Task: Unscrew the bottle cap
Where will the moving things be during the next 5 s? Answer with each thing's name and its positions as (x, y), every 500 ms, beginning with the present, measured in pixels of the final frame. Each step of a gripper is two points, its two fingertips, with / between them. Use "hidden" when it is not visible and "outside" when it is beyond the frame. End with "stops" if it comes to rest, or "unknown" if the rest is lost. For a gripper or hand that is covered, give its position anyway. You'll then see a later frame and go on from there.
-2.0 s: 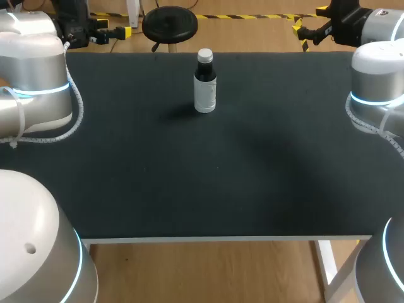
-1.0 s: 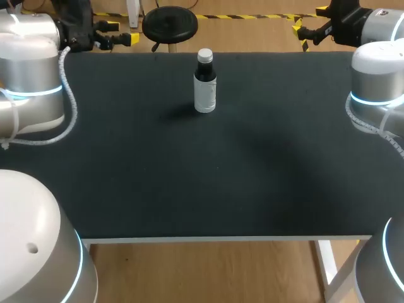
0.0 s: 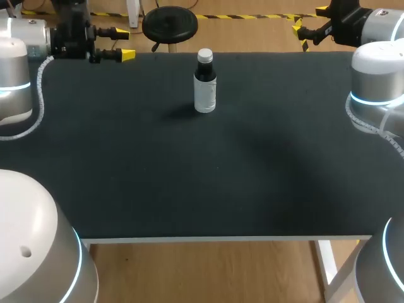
robot's left gripper: (130, 34)/(135, 50) (146, 37)/(149, 54) (162, 43)/(161, 62) (177, 48)/(175, 67) (188, 49)/(186, 67) (199, 50)/(195, 67) (207, 51)/(203, 68) (212, 51)/(207, 68) (216, 52)/(211, 70) stops

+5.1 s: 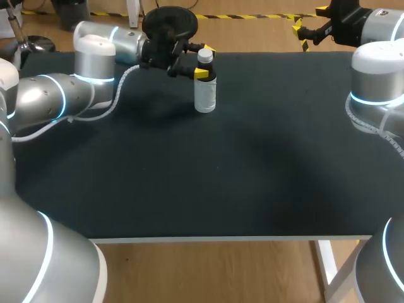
robot's right gripper: (293, 27)/(314, 11) (293, 27)/(314, 11) (293, 27)/(314, 11) (293, 27)/(314, 11) (293, 27)/(314, 11) (293, 27)/(314, 11) (290, 27)/(310, 11) (283, 29)/(294, 12) (263, 38)/(268, 20) (243, 44)/(249, 27) (242, 43)/(248, 26)

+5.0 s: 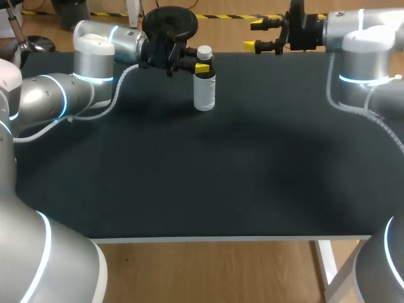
robot's right gripper: (242, 43)/(248, 26) (228, 54)/(235, 36) (211, 60)/(217, 43) (200, 61)/(206, 44) (198, 62)/(204, 45) (195, 60)/(201, 44) (194, 59)/(201, 42) (195, 55)/(199, 45) (196, 55)/(199, 47) (198, 55)/(197, 47) (198, 56)/(195, 48)

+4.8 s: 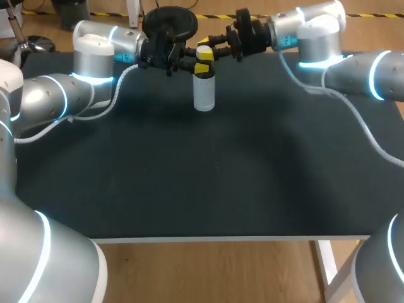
robot's right gripper: (198, 55)/(196, 48) (198, 56)/(193, 49) (200, 56)/(195, 48) (201, 52)/(196, 45) (200, 54)/(194, 45) (208, 56)/(196, 39) (208, 49)/(198, 32) (207, 47)/(199, 30) (209, 48)/(201, 31) (207, 47)/(205, 31) (202, 49)/(207, 34)

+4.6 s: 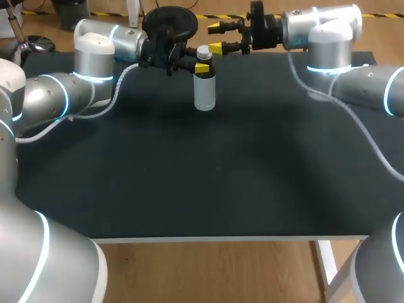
robot's right gripper: (207, 46)/(206, 31) (201, 50)/(207, 35) (197, 51)/(208, 36) (196, 51)/(207, 39) (196, 50)/(202, 43) (197, 51)/(201, 44) (198, 52)/(198, 45) (199, 54)/(196, 47) stops

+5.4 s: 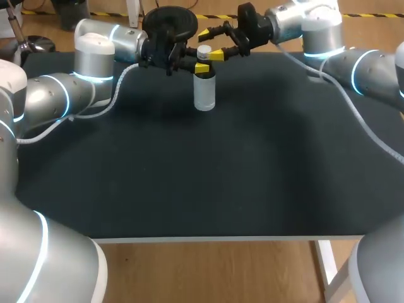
robot's right gripper: (208, 55)/(198, 39) (212, 50)/(202, 32) (208, 44)/(198, 27) (209, 41)/(201, 25) (212, 43)/(205, 27) (210, 48)/(209, 32) (206, 49)/(210, 32) (197, 49)/(207, 33) (194, 51)/(207, 37) (194, 50)/(206, 39) (195, 49)/(201, 43)

